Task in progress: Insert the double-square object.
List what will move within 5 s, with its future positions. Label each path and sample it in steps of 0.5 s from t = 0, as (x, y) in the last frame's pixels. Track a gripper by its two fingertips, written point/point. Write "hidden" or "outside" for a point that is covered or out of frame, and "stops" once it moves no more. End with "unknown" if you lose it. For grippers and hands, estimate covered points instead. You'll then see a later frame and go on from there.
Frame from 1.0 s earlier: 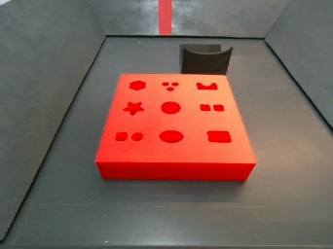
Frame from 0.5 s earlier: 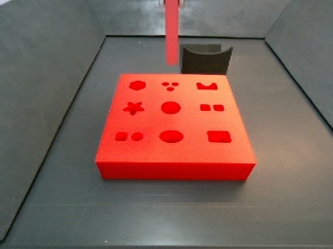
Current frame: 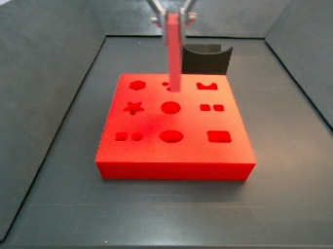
red double-square peg: (174, 53) (191, 68) (206, 73) (213, 71) (217, 69) (220, 68) (223, 67) (226, 70) (230, 73) (238, 75) (226, 75)
gripper: (187, 41)/(161, 42) (202, 60)/(177, 60) (220, 67)/(196, 64) (229, 65)/(205, 60) (233, 60)/(210, 53) (239, 61)/(219, 51) (234, 65)/(221, 53) (230, 70)/(225, 56) (231, 71)/(229, 59) (245, 73)/(241, 61) (227, 72)/(225, 60)

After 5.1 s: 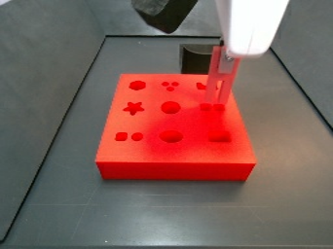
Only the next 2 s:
red double-square peg: (222, 75) (218, 78) (218, 82) (216, 90) (214, 102)
gripper: (224, 74)/(222, 62) (222, 77)/(219, 64) (222, 80)/(217, 68) (219, 88)/(214, 75) (219, 106)/(214, 93)

